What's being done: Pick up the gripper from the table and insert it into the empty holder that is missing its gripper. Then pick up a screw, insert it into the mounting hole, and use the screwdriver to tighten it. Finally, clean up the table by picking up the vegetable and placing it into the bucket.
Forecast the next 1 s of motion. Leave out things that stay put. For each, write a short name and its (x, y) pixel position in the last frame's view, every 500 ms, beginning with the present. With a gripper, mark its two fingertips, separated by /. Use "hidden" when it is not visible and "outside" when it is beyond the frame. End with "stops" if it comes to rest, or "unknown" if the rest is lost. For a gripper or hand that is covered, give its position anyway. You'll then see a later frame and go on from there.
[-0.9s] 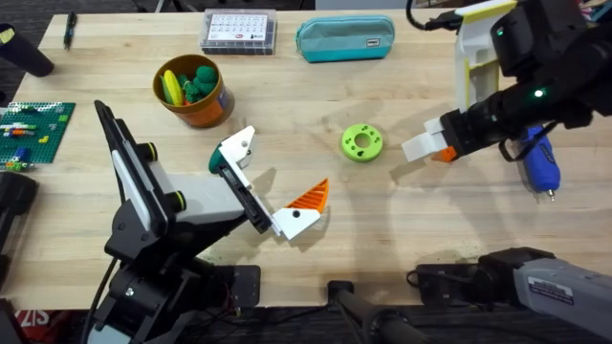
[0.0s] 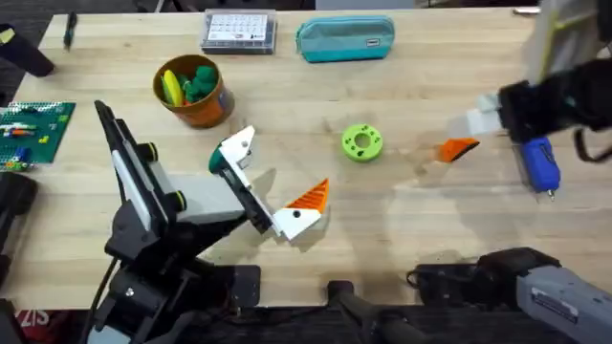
right gripper: (453, 137)/(448, 123) (450, 153)/(445, 139) (445, 152)/(441, 139)

